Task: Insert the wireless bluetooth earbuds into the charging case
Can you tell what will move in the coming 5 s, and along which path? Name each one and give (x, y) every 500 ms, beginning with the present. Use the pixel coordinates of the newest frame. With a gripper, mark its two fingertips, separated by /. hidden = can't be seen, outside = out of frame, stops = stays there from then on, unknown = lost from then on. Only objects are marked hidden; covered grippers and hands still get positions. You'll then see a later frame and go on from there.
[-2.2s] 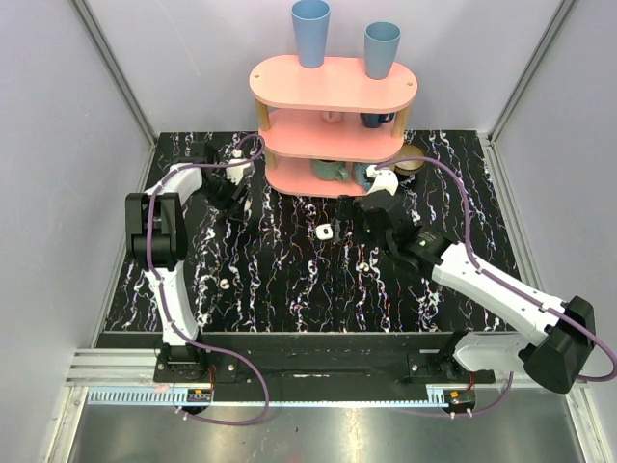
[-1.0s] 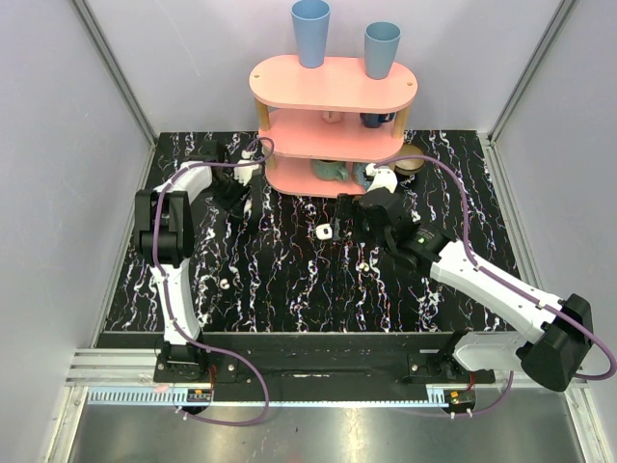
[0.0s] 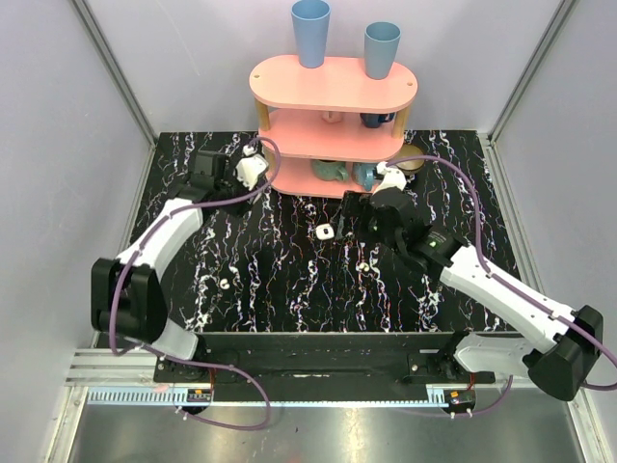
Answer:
white oval charging case: hidden hidden (296, 236) (302, 243) (307, 249) (311, 243) (314, 237) (335, 225) stops
left gripper: (241, 214)/(249, 203) (271, 241)/(274, 229) (296, 246)/(295, 231) (305, 252)/(302, 237) (312, 257)/(308, 242) (315, 256)/(303, 230) (317, 255)/(297, 218) (305, 227)/(281, 198) (313, 229)/(295, 206) (321, 234)/(312, 215) (328, 237)/(324, 222)
right gripper: (339, 241)/(341, 220) (338, 242)/(328, 226) (325, 247)/(317, 234) (317, 249)/(309, 239) (313, 251)/(305, 242) (314, 244)/(313, 235) (315, 238)/(322, 227) (335, 227)/(344, 219) stops

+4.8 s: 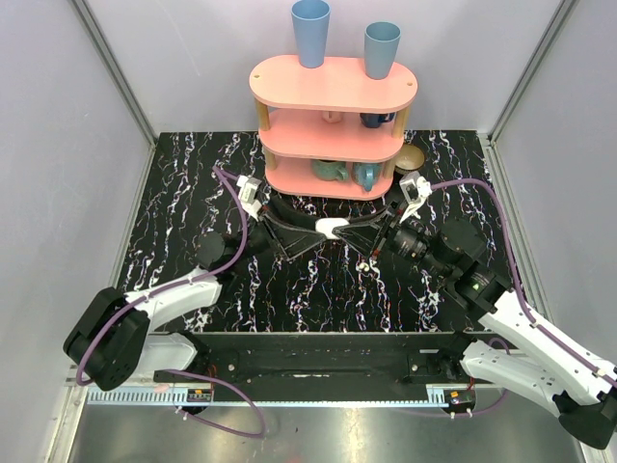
white oval charging case: (333, 228) (333, 226) (332, 228) (330, 232) (326, 235) (323, 238) (323, 238) (322, 238) (323, 239) (330, 257) (332, 255)
left gripper: (327, 237)/(323, 222) (332, 236)/(326, 223) (334, 237)/(326, 225) (334, 240)/(325, 227) (330, 244)/(322, 230) (325, 247)/(318, 234) (324, 248)/(318, 234) (323, 249)/(317, 234) (324, 250)/(317, 235) (331, 266)/(324, 251) (335, 265)/(327, 250)
right gripper: (334, 231)/(342, 222) (334, 230)/(342, 220) (334, 228)/(347, 218) (335, 226)/(353, 215) (332, 232)/(351, 218) (326, 241)/(345, 224) (322, 246)/(342, 229) (321, 247)/(341, 230) (322, 245)/(341, 230) (327, 234)/(343, 224) (330, 249)/(347, 232)

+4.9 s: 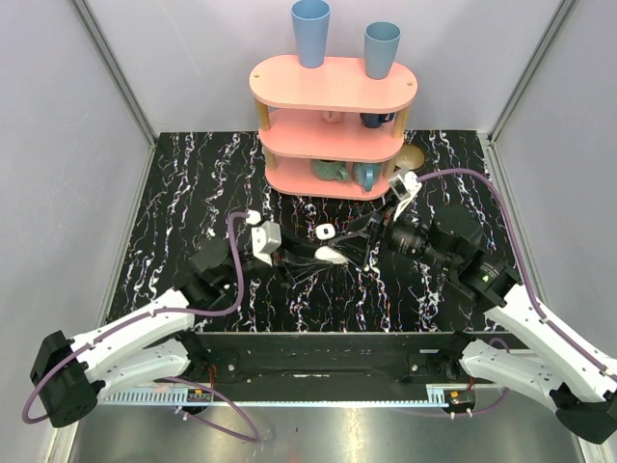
white oval charging case: (331, 255) (335, 258) (335, 262) (336, 264) (336, 266) (336, 269) (337, 271) (337, 272) (337, 267) (336, 242) (337, 219)
left gripper: (334, 264)/(326, 249) (337, 268)/(331, 253) (336, 274)/(331, 257) (336, 276)/(332, 258) (336, 278)/(333, 260) (335, 279)/(333, 262) (335, 281)/(335, 264) (333, 281)/(333, 255) (328, 273)/(324, 236) (312, 243)/(294, 213) (315, 237)/(305, 207)
right gripper: (329, 244)/(347, 226) (335, 264)/(345, 250) (337, 272)/(346, 256) (338, 275)/(346, 258) (339, 278)/(347, 260) (340, 280)/(347, 262) (340, 282)/(347, 264) (338, 282)/(346, 264) (335, 275)/(345, 260) (334, 249)/(345, 239) (333, 226)/(347, 218)

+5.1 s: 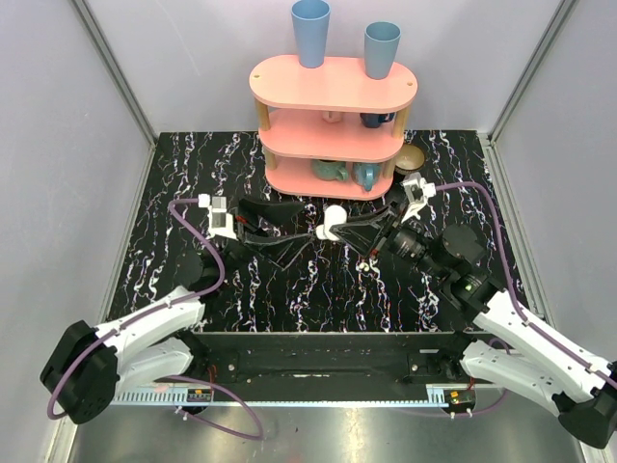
white oval charging case: (335, 222) (330, 230) (329, 234) (338, 224) (340, 220) (340, 220) (339, 219) (338, 219) (347, 222) (345, 232) (333, 247)
left gripper: (313, 235)/(304, 205) (322, 232)/(317, 206) (328, 231)/(327, 208) (332, 236)/(329, 214) (341, 242)/(334, 221) (339, 239)/(333, 221) (338, 237)/(332, 222) (337, 236)/(332, 222) (341, 242)/(339, 226) (337, 249)/(336, 233) (327, 259)/(324, 244)
right gripper: (331, 229)/(344, 219) (326, 236)/(340, 226) (325, 240)/(339, 229) (333, 232)/(348, 222) (335, 227)/(350, 217) (335, 227)/(349, 217) (335, 227)/(348, 218) (335, 228)/(348, 218) (335, 232)/(350, 214) (337, 242)/(351, 218) (338, 256)/(349, 231)

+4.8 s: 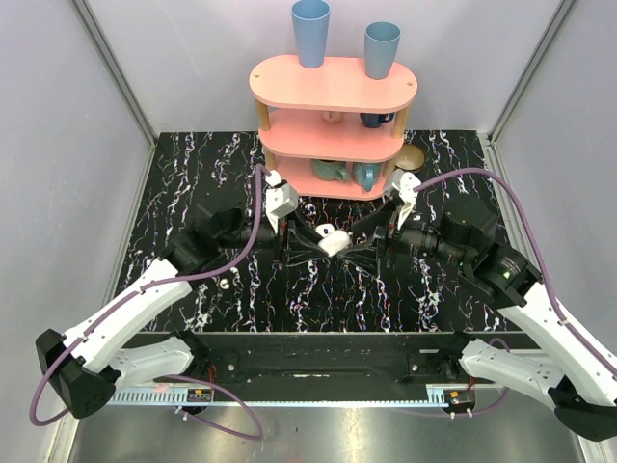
white oval charging case: (334, 243) (332, 252) (330, 260) (333, 261) (338, 251) (336, 240) (334, 234) stops
left gripper: (328, 256)/(324, 240) (326, 264)/(324, 248) (325, 272)/(323, 255) (324, 276)/(322, 243) (318, 260)/(312, 222) (322, 248)/(320, 214) (330, 245)/(331, 217) (335, 245)/(335, 222) (338, 246)/(333, 225) stops
right gripper: (339, 254)/(351, 227) (336, 259)/(346, 237) (333, 265)/(341, 248) (335, 265)/(344, 250) (341, 255)/(350, 242) (340, 245)/(350, 232) (338, 240)/(349, 227) (338, 240)/(348, 227) (338, 240)/(349, 227) (338, 240)/(348, 225) (338, 240)/(346, 222)

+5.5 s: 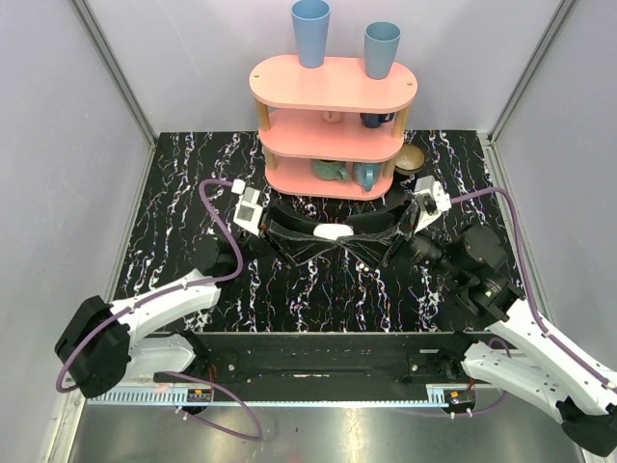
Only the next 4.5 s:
white oval charging case: (334, 231) (323, 234) (310, 239) (309, 245) (309, 251) stops
left gripper: (337, 243)/(327, 226) (327, 244)/(316, 228) (314, 249)/(303, 235) (313, 255)/(302, 241) (313, 261)/(302, 247) stops
right gripper: (337, 239)/(344, 219) (338, 239)/(352, 214) (334, 237)/(350, 214) (328, 241)/(344, 219) (323, 245)/(338, 224) (320, 249)/(334, 227) (317, 254)/(330, 230) (314, 250)/(328, 226) (312, 243)/(329, 221) (319, 229)/(330, 220)

